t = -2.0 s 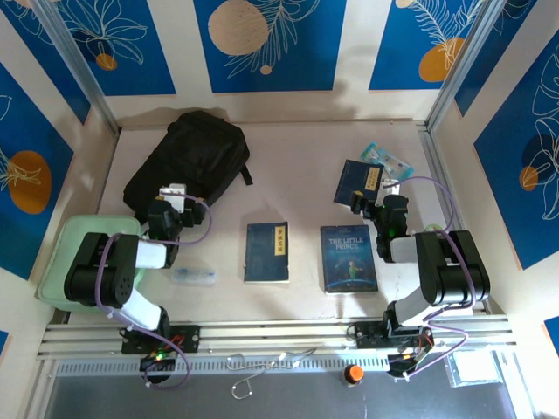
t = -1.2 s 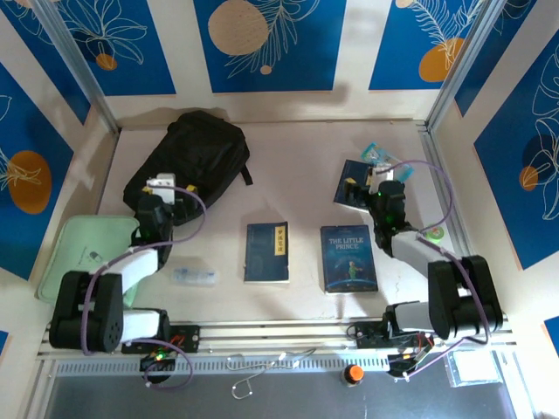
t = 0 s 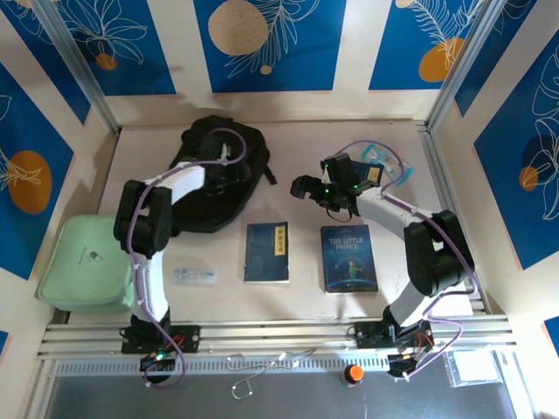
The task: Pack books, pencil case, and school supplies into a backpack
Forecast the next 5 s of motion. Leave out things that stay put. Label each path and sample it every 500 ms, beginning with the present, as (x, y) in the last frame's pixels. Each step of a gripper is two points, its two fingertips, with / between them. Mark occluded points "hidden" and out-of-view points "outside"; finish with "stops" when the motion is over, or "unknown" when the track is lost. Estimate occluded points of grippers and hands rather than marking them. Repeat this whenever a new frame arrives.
black backpack: (216, 175) (236, 182) (246, 186) stops
dark blue book with yellow label: (266, 252) (274, 261) (279, 265) stops
left gripper: (243, 172)/(245, 177) (257, 177)/(259, 181) (268, 182)/(270, 188) (277, 189)/(279, 200) (278, 192)/(280, 203) (282, 184)/(285, 196) (285, 198)/(286, 203) (284, 198)/(285, 202) (284, 198)/(284, 202) (284, 197)/(284, 202) (278, 202)/(278, 206)
right gripper: (294, 183)/(293, 194) (292, 187)/(291, 196) (291, 191)/(289, 198) (292, 197)/(291, 201) (292, 199)/(291, 203) (292, 199)/(291, 203) (292, 199)/(291, 203) (292, 196)/(291, 200) (292, 193)/(290, 197) (292, 189)/(290, 194) (286, 188)/(285, 191)

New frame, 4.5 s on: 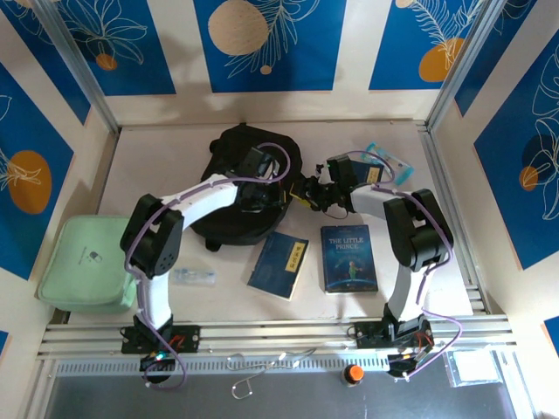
black backpack: (247, 185) (247, 184) (249, 176) (249, 174) (254, 172) (259, 170) (260, 169) (260, 169) (246, 171) (235, 173) (232, 172)
left gripper: (284, 197)/(284, 202) (278, 202)/(278, 206) (262, 210)/(262, 214) (249, 215)/(249, 220) (262, 208)/(262, 213) (275, 201)/(275, 206) (278, 202)/(278, 206) (260, 207)/(260, 211) (241, 216)/(241, 221) (242, 218)/(242, 222) (253, 213)/(253, 218)
right gripper: (292, 189)/(290, 194) (286, 188)/(285, 191) (286, 181)/(284, 185) (286, 180)/(285, 184) (290, 184)/(296, 197) (294, 188)/(306, 210) (289, 197)/(300, 214) (288, 203)/(293, 211) (282, 200)/(284, 205) (274, 198)/(280, 206) (269, 199)/(281, 213)

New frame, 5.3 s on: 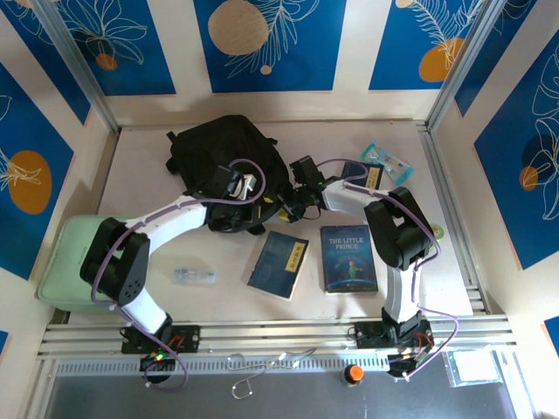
black backpack: (230, 172) (232, 172) (232, 171) (235, 170) (237, 168) (239, 167) (241, 166) (245, 164) (245, 166) stops
left gripper: (259, 210)/(259, 215) (244, 217)/(244, 221) (237, 221)/(237, 225) (236, 218)/(236, 222) (236, 214)/(236, 219) (236, 211)/(236, 216) (224, 202)/(224, 206) (220, 193)/(220, 197) (228, 195)/(228, 199) (236, 199)/(236, 203) (225, 203)/(225, 207)
right gripper: (266, 199)/(281, 216) (272, 202)/(276, 207) (271, 200)/(274, 204) (274, 197)/(277, 202) (277, 195)/(280, 199) (280, 192)/(283, 196) (281, 192)/(284, 196) (283, 191)/(286, 196) (274, 191)/(284, 205) (265, 192)/(282, 214) (277, 200)/(281, 207)

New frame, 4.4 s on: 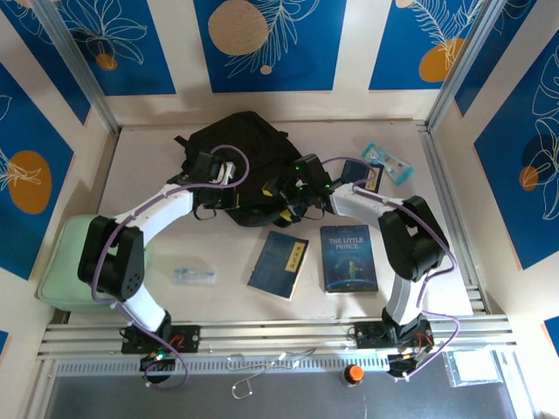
black backpack: (245, 168) (242, 169) (242, 169) (242, 169) (240, 167) (235, 167) stops
dark blue book with yellow label: (279, 265) (279, 265) (279, 265) (279, 265) (279, 265) (279, 265) (279, 265) (279, 261) (282, 251) (285, 242) (285, 242)
left gripper: (238, 198)/(238, 203) (227, 202)/(227, 207) (221, 199)/(221, 203) (217, 192)/(217, 197) (212, 185)/(212, 189) (197, 178)/(198, 187) (210, 180)/(211, 193) (247, 193)/(246, 208) (268, 209)/(262, 223) (280, 223)/(268, 234) (277, 230)/(263, 241)
right gripper: (264, 190)/(282, 215) (275, 199)/(281, 208) (278, 201)/(280, 205) (278, 200)/(280, 204) (271, 200)/(273, 204) (257, 200)/(268, 210) (266, 213)/(281, 228) (284, 230)/(299, 243) (288, 228)/(302, 238) (295, 223)/(307, 231) (301, 233)/(305, 237)

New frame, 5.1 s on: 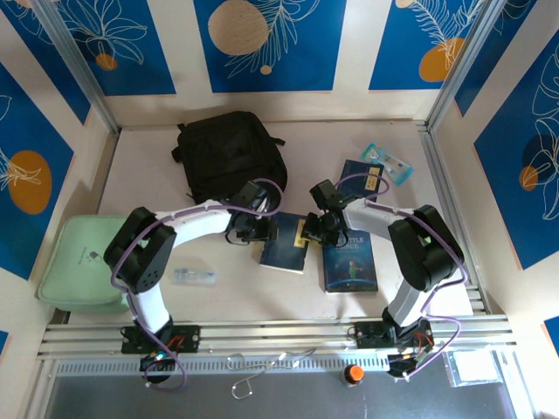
dark blue book with yellow label: (286, 242) (286, 242) (290, 243) (294, 240) (294, 235) (291, 202) (290, 151) (285, 144) (291, 151) (301, 161) (308, 170)
left gripper: (277, 231)/(262, 243) (279, 233)/(263, 244) (279, 236)/(268, 246) (284, 234)/(279, 241) (286, 228)/(284, 233) (282, 197)/(281, 202) (278, 151)/(277, 156) (276, 146)/(274, 151) (272, 162)/(269, 170) (268, 184)/(263, 195) (258, 206)/(250, 217)
right gripper: (302, 235)/(305, 238) (302, 235)/(305, 238) (305, 233)/(308, 237) (308, 232)/(310, 236) (310, 230)/(315, 236) (309, 210)/(320, 225) (300, 176)/(313, 201) (293, 161)/(298, 183) (299, 165)/(302, 181) (309, 173)/(311, 183) (316, 180)/(319, 186)

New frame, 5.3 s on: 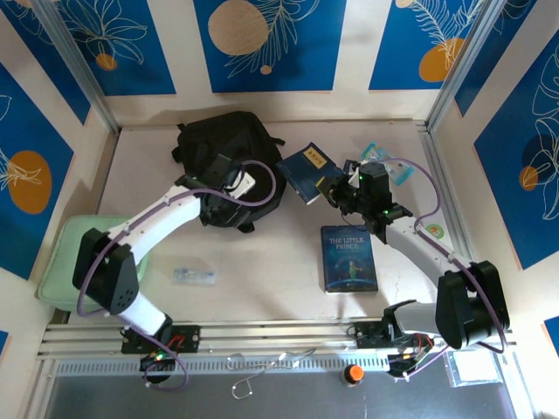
black backpack: (232, 168) (232, 168) (232, 168) (240, 172) (248, 177) (254, 180) (252, 178) (250, 176) (248, 179) (247, 182) (245, 184)
dark blue book with yellow label: (310, 173) (311, 170) (313, 172) (301, 182) (289, 192) (276, 198) (260, 187) (245, 175) (245, 177) (245, 179) (245, 182)
left gripper: (243, 219)/(230, 223) (232, 216)/(219, 219) (233, 217)/(230, 219) (236, 207)/(232, 209) (238, 196)/(235, 199) (241, 187)/(237, 191) (244, 183)/(240, 187) (246, 180)/(243, 184) (247, 181)/(244, 186) (243, 184)/(238, 189) (227, 188)/(218, 197)
right gripper: (318, 183)/(321, 189) (321, 181)/(323, 186) (321, 183)/(323, 189) (310, 190)/(313, 195) (299, 197)/(302, 202) (288, 200)/(291, 205) (275, 189)/(278, 194) (262, 177)/(265, 182) (263, 183)/(270, 196) (271, 185)/(282, 206) (290, 182)/(303, 204)

